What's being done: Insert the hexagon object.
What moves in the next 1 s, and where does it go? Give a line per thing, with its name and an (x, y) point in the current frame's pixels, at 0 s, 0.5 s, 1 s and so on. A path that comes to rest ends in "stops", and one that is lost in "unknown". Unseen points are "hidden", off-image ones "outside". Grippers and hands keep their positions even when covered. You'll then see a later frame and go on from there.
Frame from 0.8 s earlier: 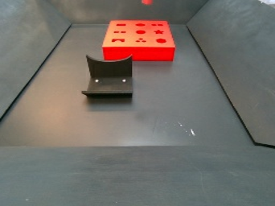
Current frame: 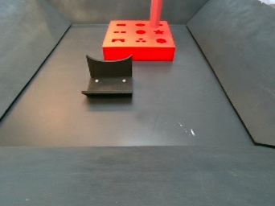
red hexagonal peg: (156, 10) (161, 16) (164, 20)

